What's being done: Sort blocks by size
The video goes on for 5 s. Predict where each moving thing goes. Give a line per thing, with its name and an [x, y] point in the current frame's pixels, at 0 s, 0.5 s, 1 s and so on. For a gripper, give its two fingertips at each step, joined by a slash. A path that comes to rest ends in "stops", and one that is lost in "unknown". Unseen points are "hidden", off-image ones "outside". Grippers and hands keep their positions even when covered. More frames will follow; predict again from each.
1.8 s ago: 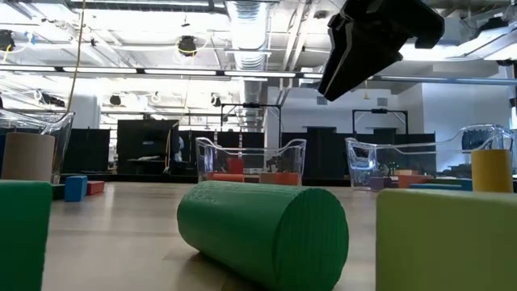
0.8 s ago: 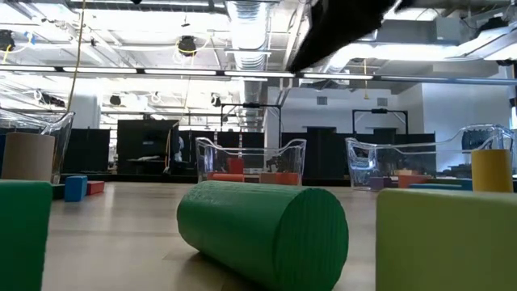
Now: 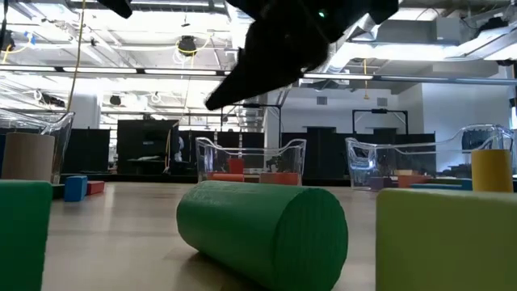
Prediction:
blue rectangular block: [76, 188] [76, 188] [76, 188] [76, 188] [76, 188] [89, 185] [105, 182] [124, 147] [153, 80] [200, 27] [233, 3]
robot's left gripper: [128, 14]/outside [125, 82]/[87, 71] [106, 140]/[76, 131] [91, 158]/[59, 148] [89, 178]/[56, 175] [91, 190]/[59, 188] [95, 193]/[85, 193] [105, 167]/[95, 166] [142, 108]/[134, 108] [212, 20]/[207, 19] outside
robot's right gripper: [210, 109]/[210, 108] [210, 112]/[210, 110] [263, 155]/[254, 149] [337, 163]/[317, 156] [334, 143]/[315, 140] [337, 143]/[316, 140] [337, 142]/[316, 140] [337, 143]/[316, 140] [330, 67]/[319, 70] outside outside

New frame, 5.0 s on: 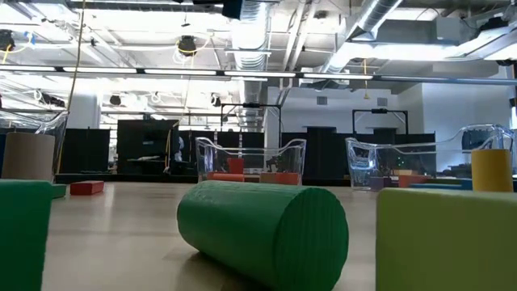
blue rectangular block: [233, 3] [244, 4] [250, 5] [277, 20] [357, 68] [388, 108] [399, 134] [408, 153] [414, 157] [413, 164] [407, 177]
orange block: [413, 183] [413, 183] [413, 183] [413, 183] [413, 183] [413, 183] [413, 183] [413, 183] [413, 183] [406, 183] [396, 186]
robot's left gripper: outside outside outside [251, 14]/[244, 10] [223, 53]/[209, 49] [219, 45]/[200, 36] [216, 48]/[194, 38] [221, 35]/[199, 23] [224, 30]/[203, 17] [220, 23]/[196, 9] [219, 25]/[195, 10]
robot's right gripper: outside outside outside outside [350, 69]/[349, 67] [377, 97]/[379, 96] [385, 127]/[388, 127] [394, 145]/[397, 145] [402, 150]/[405, 150] stops

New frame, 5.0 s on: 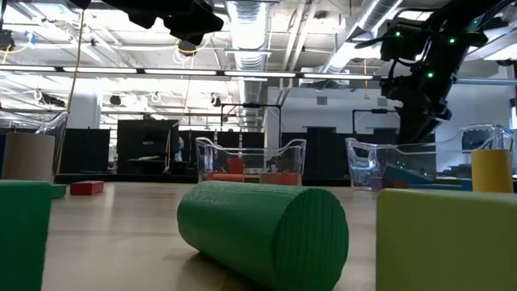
yellow cylinder: [493, 183] [493, 183] [493, 183] [493, 183] [493, 183] [493, 183] [493, 183] [493, 183] [493, 183] [495, 181] [394, 95]
robot's left gripper: [219, 25]/[195, 10] outside [200, 6]/outside [201, 8]/outside [210, 18]/[181, 5] [213, 24]/[187, 13] [216, 23]/[191, 11] [218, 19]/[192, 7] [217, 20]/[192, 7] [217, 20]/[192, 7] [222, 11]/outside
robot's right gripper: [401, 150]/[408, 151] [392, 141]/[399, 143] [380, 105]/[383, 111] [440, 80]/[422, 97] [477, 93]/[456, 106] [505, 117]/[475, 120] [505, 119]/[471, 123] [510, 137]/[464, 138] outside/[471, 166] [504, 173]/[477, 169] [410, 97]/[393, 100]

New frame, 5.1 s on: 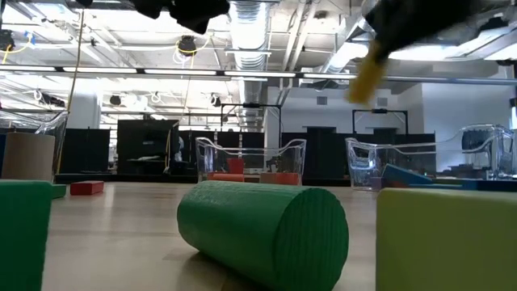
yellow cylinder: [368, 74] [291, 44] [260, 25] [241, 10] [239, 11] [242, 16] [217, 35] [134, 49] [53, 70] [16, 90] [11, 122]
robot's left gripper: [225, 8]/outside [253, 30]/[240, 12] [248, 32]/[232, 10] [248, 27]/[231, 4] [257, 27]/[243, 8] [252, 34]/[241, 20] [228, 57]/[215, 44] [138, 73]/[123, 62] [40, 100]/[18, 89] outside outside
robot's right gripper: [377, 64]/[362, 68] [295, 33]/[284, 35] [267, 13]/[258, 15] outside outside outside [264, 14]/[253, 18] [307, 53]/[290, 56] [351, 48]/[320, 62] [437, 37]/[376, 63] [476, 32]/[403, 58]

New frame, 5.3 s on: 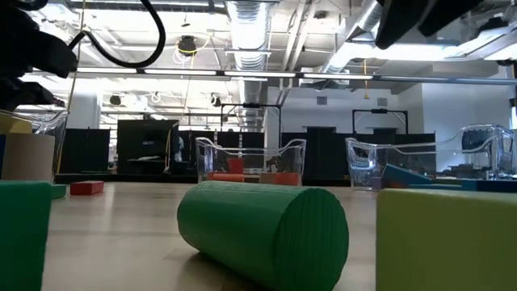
yellow cylinder: [11, 127] hidden hidden hidden hidden [49, 177] stops
lime green rectangular block: [449, 242] [449, 242] [449, 242] [449, 242] [449, 242] [449, 242] [438, 241] [431, 241] [429, 240] [425, 237] [397, 201]
green cylinder: [263, 235] [263, 235] [263, 235] [263, 235] [263, 235] [263, 235] [263, 235] [263, 235] [263, 235] [242, 230] [230, 227]
robot's left gripper: outside outside [6, 146]/outside [24, 139]/outside [47, 121]/[20, 111] [57, 115]/[29, 102] [58, 115]/[30, 102] [58, 115]/[31, 102] [58, 115]/[31, 102] [72, 87]/[42, 67] [116, 31]/[83, 3]
robot's right gripper: [427, 31]/[380, 45] outside/[379, 7] outside/[358, 13] outside/[405, 10] outside outside outside/[506, 183] outside/[445, 177] outside/[435, 210] outside/[446, 214] outside/[432, 167]

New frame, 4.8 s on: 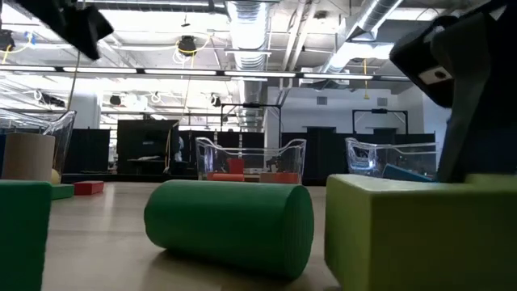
lime green rectangular block: [423, 235] [357, 150] [297, 67] [257, 13] [239, 3] [236, 5] [235, 6] [237, 14] [240, 56] [238, 83] [236, 109]
robot's left gripper: [95, 57]/[64, 33] [148, 17]/outside [197, 25]/[170, 32] [214, 5]/[196, 21] [235, 8]/[226, 37] outside/[239, 26] [239, 5]/[237, 25] [239, 9]/[237, 27] [243, 58]/[241, 71] [246, 94]/[245, 102] [231, 112]/[233, 114]
robot's right gripper: outside/[445, 201] [440, 119]/[390, 111] [317, 77]/[305, 74] outside/[272, 7] outside/[254, 0] outside/[254, 13] outside/[252, 15] [256, 8]/[263, 25] [291, 42]/[297, 50] [327, 85]/[328, 84] [339, 127]/[340, 120]

